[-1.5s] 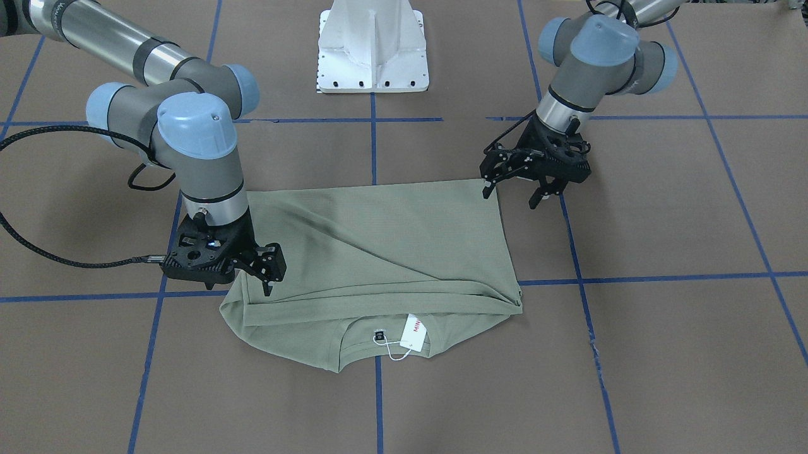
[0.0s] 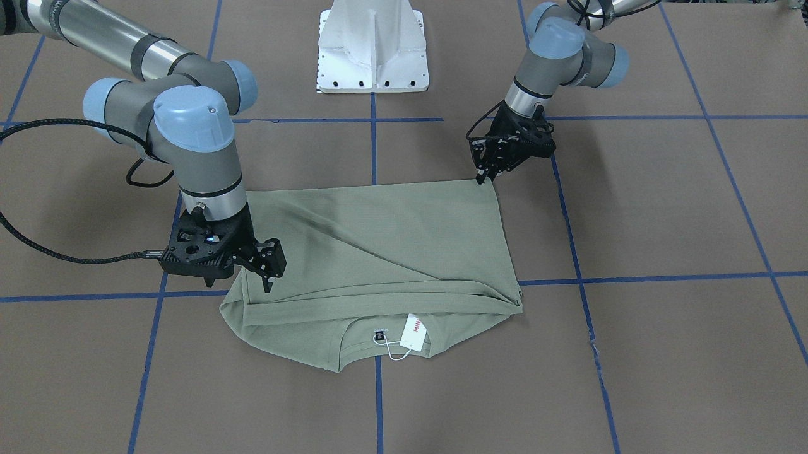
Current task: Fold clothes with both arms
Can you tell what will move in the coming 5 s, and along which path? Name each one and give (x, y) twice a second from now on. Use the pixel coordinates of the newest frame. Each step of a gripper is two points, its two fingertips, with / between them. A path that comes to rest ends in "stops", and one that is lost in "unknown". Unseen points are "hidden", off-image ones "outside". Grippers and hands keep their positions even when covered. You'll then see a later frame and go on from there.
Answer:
olive green shirt: (375, 267) (395, 279) (415, 291) (437, 307) (463, 325) (475, 334) (475, 334) (475, 334) (475, 334) (444, 307) (409, 275)
robot's left gripper: (486, 184)/(478, 183) (491, 188)/(490, 188) (549, 245)/(548, 245) (602, 349)/(600, 349) (637, 396)/(630, 396) (637, 353)/(589, 343) (635, 342)/(585, 330) stops
robot's right gripper: (267, 289)/(215, 283) (267, 289)/(214, 283) (265, 289)/(213, 283) (267, 287)/(215, 281) (278, 281)/(226, 275) (332, 273)/(288, 264) (365, 273)/(336, 264) (363, 268)/(339, 261) (355, 265)/(352, 264) (346, 243)/(345, 243) (315, 162)/(314, 162)

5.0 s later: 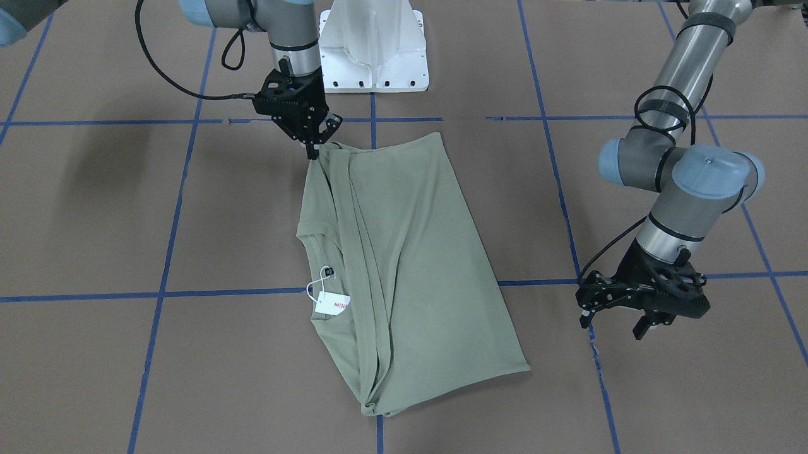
olive green shirt: (405, 272) (400, 265) (394, 258) (388, 250) stops
robot's left gripper: (633, 337)/(583, 326) (629, 336)/(580, 325) (627, 335)/(578, 324) (623, 334)/(574, 322) (620, 332)/(572, 321) stops
robot's right gripper: (314, 157)/(313, 156) (316, 129)/(315, 129) (327, 130)/(307, 128) (345, 143)/(302, 145) (349, 150)/(312, 156) (346, 149)/(321, 154) (344, 149)/(325, 153) (344, 149)/(327, 152) (337, 150)/(334, 151) (322, 149)/(322, 149) (301, 143)/(299, 143)

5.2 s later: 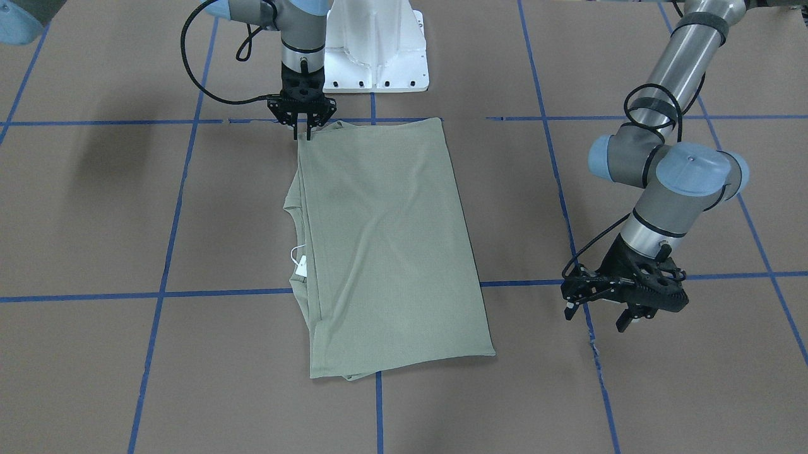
robot's left gripper: (616, 329)/(568, 318) (611, 327)/(563, 315) (564, 276)/(521, 265) (506, 163)/(471, 152) (463, 130)/(439, 128) (451, 132)/(429, 132) (445, 133)/(422, 133) (442, 129)/(419, 129) (434, 129)/(418, 129) (426, 129)/(423, 130) (423, 128)/(422, 128)
robot's right gripper: (305, 139)/(300, 139) (335, 145)/(294, 146) (339, 143)/(298, 147) (307, 139)/(272, 141) (302, 141)/(269, 142) (302, 142)/(269, 143) (302, 142)/(269, 143) (302, 142)/(269, 143) (303, 142)/(270, 143) (306, 140)/(274, 141) (318, 136)/(291, 130)

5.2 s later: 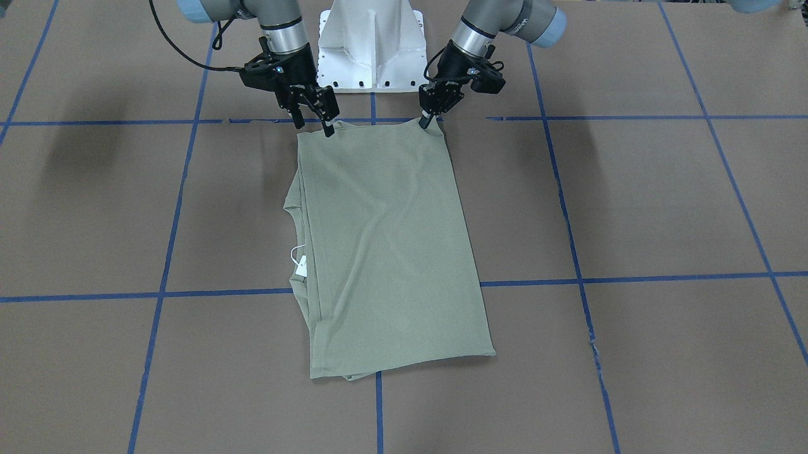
olive green shirt: (386, 251) (386, 251) (386, 251) (386, 251) (385, 243) (381, 220) (378, 198) (376, 183) (378, 186) (380, 196) (382, 209)
robot's left gripper: (423, 128)/(422, 128) (423, 128)/(422, 128) (423, 128)/(422, 128) (423, 128)/(422, 128) (423, 128)/(422, 128) (423, 128)/(421, 128) (421, 107)/(420, 107) (425, 33)/(424, 33) (419, 63)/(417, 63) (430, 135)/(428, 134) (453, 197)/(451, 197)
robot's right gripper: (330, 137)/(302, 129) (336, 144)/(309, 135) (334, 146)/(307, 137) (334, 147)/(308, 138) (334, 148)/(312, 140) (324, 148)/(322, 147) (321, 130)/(318, 129) (309, 61)/(306, 60) (318, 91)/(315, 90) (327, 157)/(324, 156) (330, 193)/(327, 191)

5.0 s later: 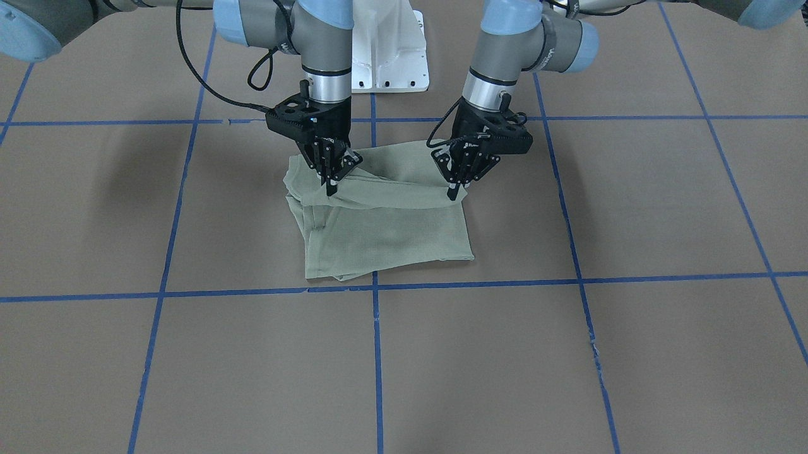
robot's left gripper: (454, 200)/(452, 200) (455, 222)/(453, 222) (453, 225)/(451, 225) (467, 225)/(443, 225) (490, 224)/(446, 219) stops
robot's right gripper: (331, 195)/(328, 194) (337, 233)/(334, 232) (335, 244)/(332, 243) (348, 249)/(323, 240) (374, 228)/(332, 217) (370, 236)/(331, 225) (360, 257)/(328, 247) (362, 266)/(342, 259) (342, 271)/(341, 271) (324, 278)/(323, 278) (336, 284)/(313, 276)

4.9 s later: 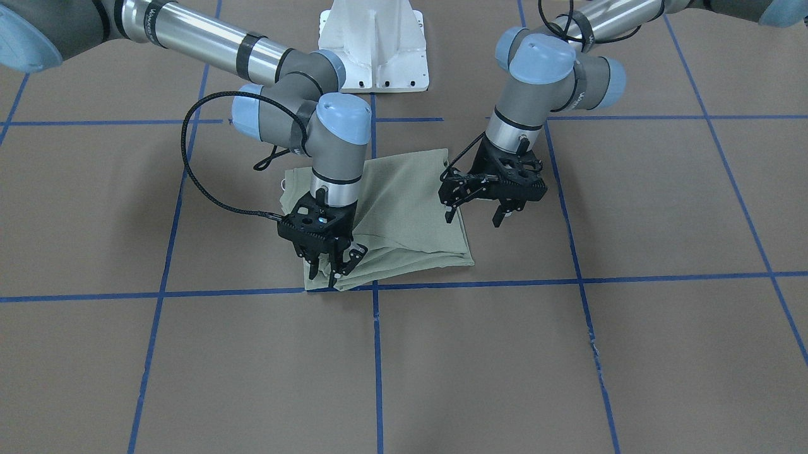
robot's left gripper: (493, 226)/(449, 221) (485, 233)/(445, 232) (468, 249)/(446, 251) (457, 251)/(456, 252) (467, 258)/(466, 258) (477, 265)/(476, 265) (504, 267)/(478, 265) (628, 261)/(579, 248) outside/(775, 204) outside outside
robot's right gripper: (330, 284)/(315, 278) (334, 271)/(286, 259) (316, 257)/(264, 248) (312, 257)/(261, 249) (308, 258)/(257, 249) (306, 259)/(255, 250) (297, 259)/(245, 254) (175, 264)/(115, 271) outside outside outside

